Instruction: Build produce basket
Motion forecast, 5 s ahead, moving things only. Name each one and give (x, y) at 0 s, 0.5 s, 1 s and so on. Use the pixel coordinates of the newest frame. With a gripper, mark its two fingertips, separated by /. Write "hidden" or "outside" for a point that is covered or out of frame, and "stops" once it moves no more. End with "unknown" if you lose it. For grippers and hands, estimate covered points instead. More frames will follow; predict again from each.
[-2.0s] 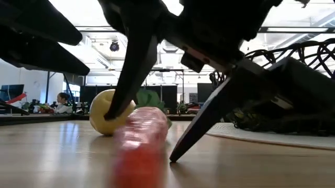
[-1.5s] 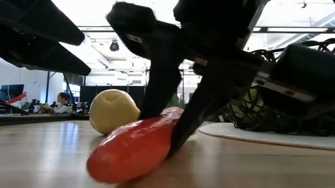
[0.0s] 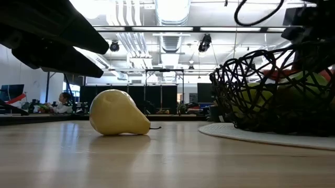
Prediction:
orange toy carrot: (299, 77) (305, 83) stops
yellow pear: (118, 113) (118, 113) (118, 113) (118, 113) (118, 113) (125, 112) (153, 82) (195, 34) (227, 4) (239, 5) (244, 8)
robot's left gripper: (101, 73)/(107, 51) (101, 73)/(107, 51) (104, 67)/(113, 46) (156, 70)/(157, 61) (140, 110)/(127, 112) (115, 120)/(99, 128) (144, 114)/(134, 121) (213, 42)/(218, 2) (248, 30)/outside (252, 28)/outside (254, 30)/outside
robot's right gripper: (297, 77)/(292, 75) (300, 89)/(288, 81) (290, 37)/(278, 36) outside outside outside outside outside outside outside outside

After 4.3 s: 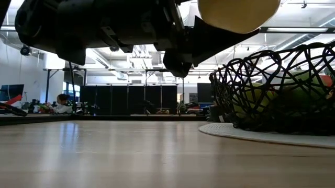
yellow pear: (239, 5) (239, 6) (253, 7) (272, 12) (296, 66) (299, 83) stops
robot's left gripper: (251, 29)/outside (252, 32)/outside (242, 65)/(254, 40) (208, 125)/(223, 117) (197, 133)/(213, 128) (197, 132)/(214, 127) (209, 112)/(228, 99) (187, 30)/(204, 5) (182, 32)/(201, 11) (170, 43)/(182, 30) (131, 50)/(135, 39)
robot's right gripper: outside outside outside outside (291, 40)/(287, 44) (274, 60)/(268, 63) (298, 35)/(281, 46) outside outside (287, 18)/(287, 18) (267, 37)/(267, 37)

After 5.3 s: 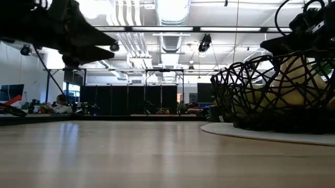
robot's left gripper: (114, 53)/(116, 42) (92, 49)/(92, 39) (84, 48)/(84, 47) (94, 59)/(94, 59) (90, 51)/(90, 51) (90, 54)/(90, 54) (90, 60)/(90, 60) (88, 54)/(88, 54) (89, 57)/(89, 57) stops
robot's right gripper: (261, 48)/(261, 48) (259, 54)/(259, 54) (260, 61)/(260, 61) (261, 62)/(261, 62) (264, 46)/(264, 46) (268, 46)/(268, 46) (269, 52)/(269, 52) (266, 57)/(266, 58) (264, 60)/(264, 60) stops

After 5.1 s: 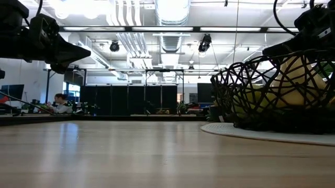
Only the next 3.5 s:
robot's right gripper: (264, 59)/(264, 59) (267, 47)/(267, 47) (266, 51)/(266, 51) stops

